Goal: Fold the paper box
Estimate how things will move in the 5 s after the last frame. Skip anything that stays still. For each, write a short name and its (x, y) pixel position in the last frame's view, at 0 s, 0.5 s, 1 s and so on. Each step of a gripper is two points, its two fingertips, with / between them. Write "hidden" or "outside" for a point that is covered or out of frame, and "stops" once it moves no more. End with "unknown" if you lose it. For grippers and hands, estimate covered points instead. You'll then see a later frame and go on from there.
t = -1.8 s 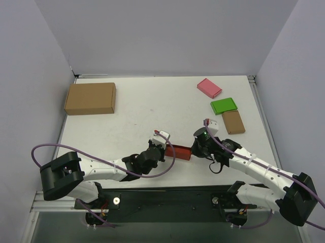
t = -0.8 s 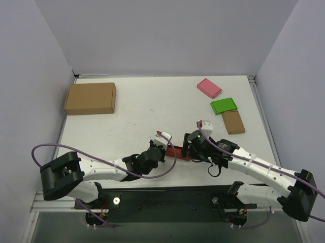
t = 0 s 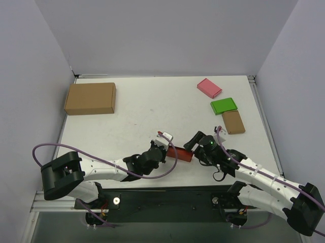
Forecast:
robot's left gripper: (167, 147)/(167, 147) (168, 147)/(168, 147) (168, 146)/(168, 146) (166, 150)/(167, 150) (165, 152)/(169, 155) (160, 156)/(169, 163) (160, 151)/(170, 157) (161, 151)/(168, 155) (163, 154)/(167, 157) (166, 154)/(166, 155) (167, 152)/(167, 153)
robot's right gripper: (185, 146)/(197, 154) (187, 148)/(195, 155) (190, 150)/(194, 154) (190, 149)/(194, 153) stops

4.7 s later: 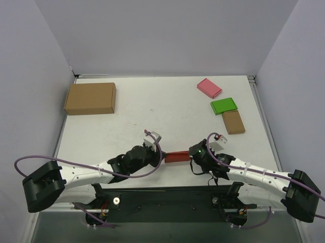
robot's left gripper: (166, 154)/(166, 154) (168, 152)/(168, 152) (168, 151)/(168, 151) (169, 150)/(169, 150) (170, 149)/(170, 149) (168, 152)/(168, 152) (168, 150)/(168, 150) (170, 149)/(170, 149) stops
robot's right gripper: (191, 149)/(193, 151) (192, 148)/(195, 150) (193, 147)/(195, 150) (194, 147)/(197, 149) (195, 147)/(198, 149) (193, 148)/(196, 150) (190, 148)/(197, 152) (194, 148)/(201, 154) (195, 152)/(201, 157) (194, 154)/(198, 158) (195, 155)/(197, 156)

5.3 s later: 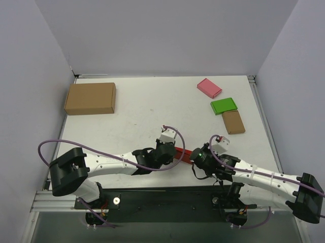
red paper box: (184, 155) (181, 154) (178, 154) (178, 154) (178, 154) (179, 153) (179, 152) (179, 153) (177, 157) stops
robot's left gripper: (170, 149)/(172, 150) (162, 155)/(169, 159) (155, 143)/(165, 146) (162, 143)/(171, 144) (163, 147)/(171, 147) (167, 146)/(169, 146) (168, 145)/(169, 145) (167, 146)/(169, 146) (163, 148)/(169, 150) (143, 142)/(153, 143) (115, 121)/(130, 120)
robot's right gripper: (194, 155)/(196, 156) (192, 154)/(193, 155) (192, 154)/(193, 155) (192, 154)/(193, 155) (192, 154)/(193, 155) (192, 154)/(193, 155) (192, 154)/(193, 155) (191, 155)/(193, 156) (185, 155)/(197, 159) (180, 143)/(198, 145) (214, 122)/(230, 130)

